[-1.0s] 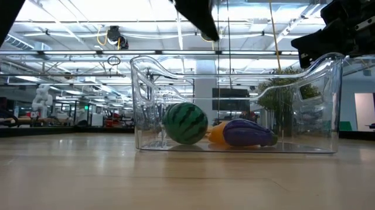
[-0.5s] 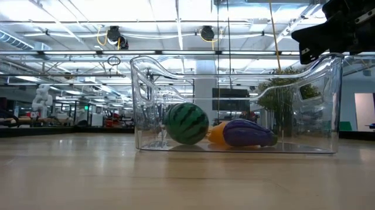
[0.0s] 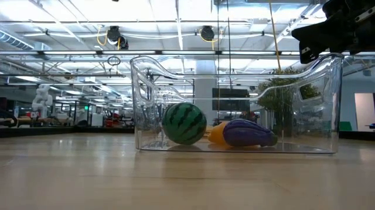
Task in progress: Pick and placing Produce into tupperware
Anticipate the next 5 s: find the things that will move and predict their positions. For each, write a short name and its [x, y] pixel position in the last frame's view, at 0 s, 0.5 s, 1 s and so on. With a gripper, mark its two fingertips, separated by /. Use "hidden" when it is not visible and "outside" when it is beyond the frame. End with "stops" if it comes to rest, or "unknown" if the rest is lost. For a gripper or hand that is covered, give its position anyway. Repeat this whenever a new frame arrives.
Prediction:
robot's left gripper: outside outside [111, 9]/[111, 9] [112, 28]/[112, 28] [109, 27]/[109, 27] [106, 32]/[105, 32] [104, 41]/[104, 41] [105, 47]/[104, 47] stops
robot's right gripper: [292, 34]/[292, 34] [292, 33]/[292, 33] [292, 32]/[292, 32] [294, 29]/[294, 29] [294, 29]/[294, 29] [296, 26]/[296, 26] stops

